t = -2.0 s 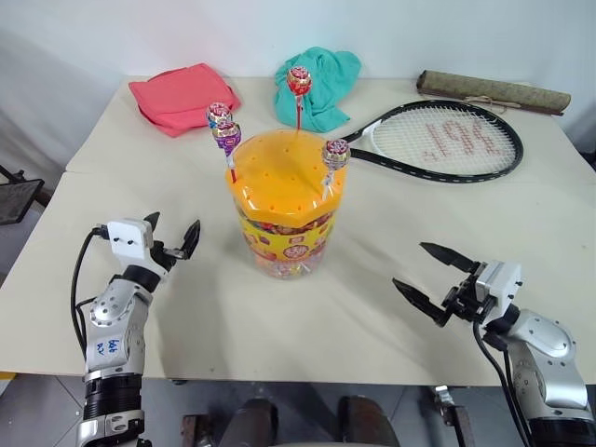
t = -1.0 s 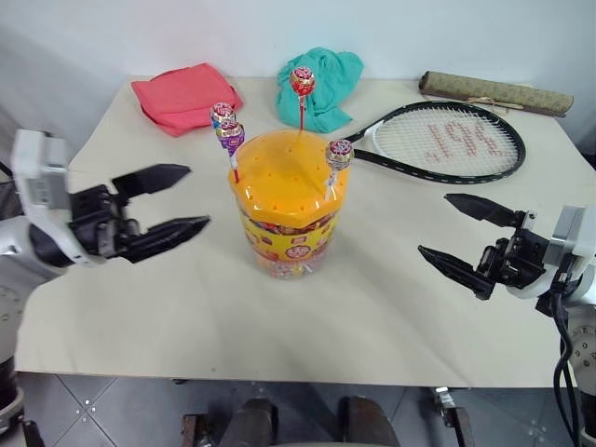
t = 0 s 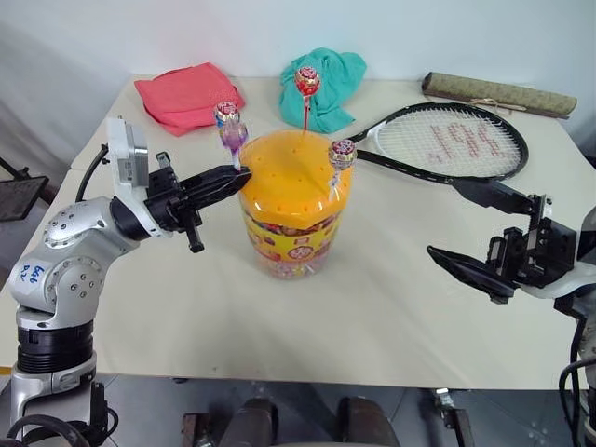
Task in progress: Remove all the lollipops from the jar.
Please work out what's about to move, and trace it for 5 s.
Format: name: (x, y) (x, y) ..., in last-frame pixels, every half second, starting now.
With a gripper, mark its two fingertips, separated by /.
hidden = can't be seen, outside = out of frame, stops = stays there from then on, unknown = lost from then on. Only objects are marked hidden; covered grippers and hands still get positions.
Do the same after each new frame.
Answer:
purple lollipop: (235, 145) (121, 91) (68, 281) (121, 241) (132, 237) (118, 244) (120, 244) (110, 250) (117, 246) (123, 242) (125, 242)
blue lollipop: (229, 126) (211, 137) (223, 136) (220, 136) (223, 135) (205, 138) (188, 128) (100, 114) (122, 179) (144, 243) (171, 227)
pale pink lollipop with white stick: (340, 163) (332, 162) (344, 164) (342, 164) (346, 163) (330, 164) (331, 163) (317, 165) (324, 165) (332, 165) (338, 165)
red lollipop: (307, 90) (282, 92) (293, 94) (292, 94) (296, 93) (279, 94) (280, 94) (267, 96) (275, 95) (282, 95) (288, 95)
left gripper: (249, 168)/(252, 173) (158, 126)/(163, 129) (78, 294)/(81, 296) (100, 281)/(123, 284) (78, 208)/(88, 218) (209, 127)/(230, 167) (209, 143)/(212, 156) (120, 134)/(128, 139) (124, 192)/(141, 199) (128, 249)/(155, 259) (114, 174)/(125, 218)
right gripper: (448, 181)/(426, 247) (450, 190)/(431, 250) (442, 192)/(426, 250) (432, 207)/(418, 264) (459, 192)/(439, 250) (463, 183)/(439, 243) (462, 189)/(436, 248) (463, 191)/(437, 246) (451, 194)/(429, 248) (441, 197)/(422, 250) (382, 162)/(370, 220)

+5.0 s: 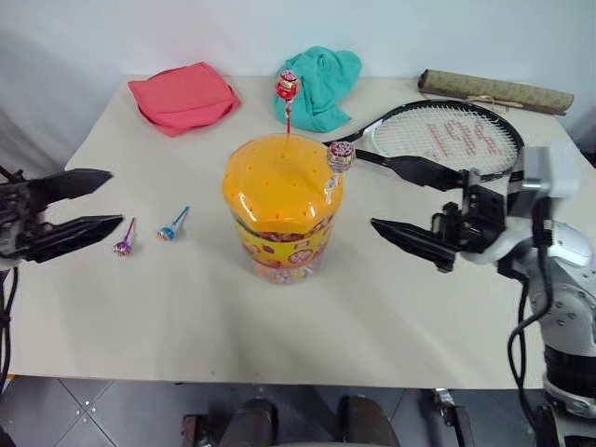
purple lollipop: (125, 242) (113, 248) (110, 249) (107, 250) (109, 250) (114, 248) (113, 249) (99, 257) (97, 259) hidden hidden
blue lollipop: (171, 227) (162, 229) (158, 231) (154, 234) (154, 234) (156, 232) (157, 231) (143, 237) stops
pale pink lollipop with white stick: (338, 165) (322, 166) (370, 190) (428, 221) (451, 230) (450, 225) (453, 221) (438, 213) stops
red lollipop: (288, 95) (270, 95) (266, 95) (260, 96) (260, 95) (264, 94) (270, 92) (244, 94) (237, 93) (346, 159) (456, 225)
left gripper: (114, 174)/(125, 218) (160, 180)/(170, 232) (165, 191)/(175, 245) (170, 206)/(180, 261) (165, 203)/(177, 257) (145, 187)/(163, 238) (118, 169)/(143, 214) (118, 172)/(145, 217) (118, 171)/(146, 217) (145, 192)/(167, 240) (173, 212)/(188, 264)
right gripper: (382, 162)/(370, 220) (325, 168)/(309, 221) (367, 199)/(354, 224) (425, 227)/(419, 238) (433, 215)/(427, 224) (385, 157)/(372, 180) (322, 109)/(305, 137) (249, 102)/(232, 125) (235, 109)/(231, 115) (346, 169)/(342, 175) (458, 230)/(453, 236)

